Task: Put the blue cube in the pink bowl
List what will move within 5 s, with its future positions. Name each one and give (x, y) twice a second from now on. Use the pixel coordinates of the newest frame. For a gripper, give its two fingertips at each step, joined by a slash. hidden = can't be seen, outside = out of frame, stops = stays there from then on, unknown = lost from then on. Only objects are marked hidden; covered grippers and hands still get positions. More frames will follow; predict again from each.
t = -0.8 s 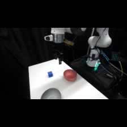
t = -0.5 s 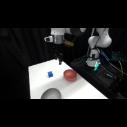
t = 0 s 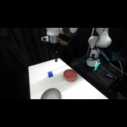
blue cube: (50, 74) (50, 74) (50, 74) (50, 74) (50, 74) (50, 74) (50, 74) (50, 74) (50, 73) (52, 67) (58, 67)
black robot gripper: (53, 58)/(56, 61) (48, 56)/(50, 59) (47, 61)/(49, 64) (47, 65)/(49, 69) (48, 69)/(51, 73) (49, 71)/(51, 75) (50, 72)/(52, 76) (50, 73)/(51, 75) (50, 71)/(51, 73) (52, 66)/(53, 67) (58, 65)/(60, 67)

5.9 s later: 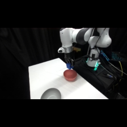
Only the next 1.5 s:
blue cube: (70, 66) (70, 70) (69, 73) (69, 75)
black robot gripper: (68, 64)/(72, 67) (69, 68)/(72, 70) (68, 69)/(72, 72) (67, 69)/(72, 73)

